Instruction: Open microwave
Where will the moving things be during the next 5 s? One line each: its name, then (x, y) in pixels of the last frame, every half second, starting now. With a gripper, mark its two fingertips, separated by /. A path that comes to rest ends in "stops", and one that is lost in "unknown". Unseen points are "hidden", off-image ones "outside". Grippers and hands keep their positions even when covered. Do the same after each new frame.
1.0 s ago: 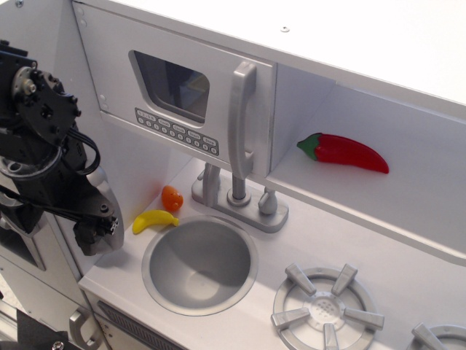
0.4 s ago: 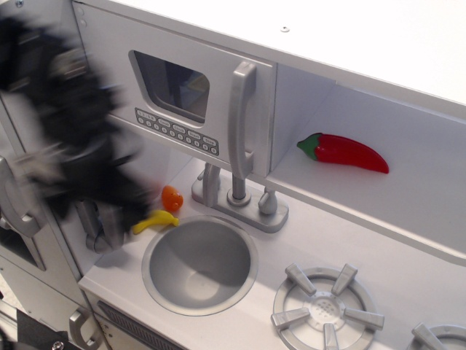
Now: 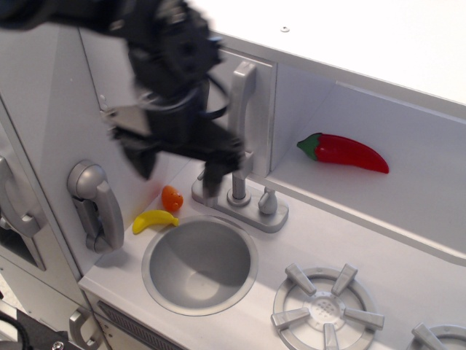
white microwave door with gray handle: (177, 92) (177, 92) (177, 92) (174, 95) (157, 112) (157, 112) (157, 112) (154, 113) (141, 120) (86, 138) (48, 140)
black two-finger gripper: (146, 179)/(211, 195) (194, 143)/(257, 158) (215, 125)/(264, 139) (210, 135)/(234, 141) (154, 157)/(183, 167) (155, 203)/(221, 233) (263, 222)/(335, 250) (246, 145)/(313, 158) (189, 117)/(247, 132) (113, 138)/(174, 153) (53, 163)/(113, 182)

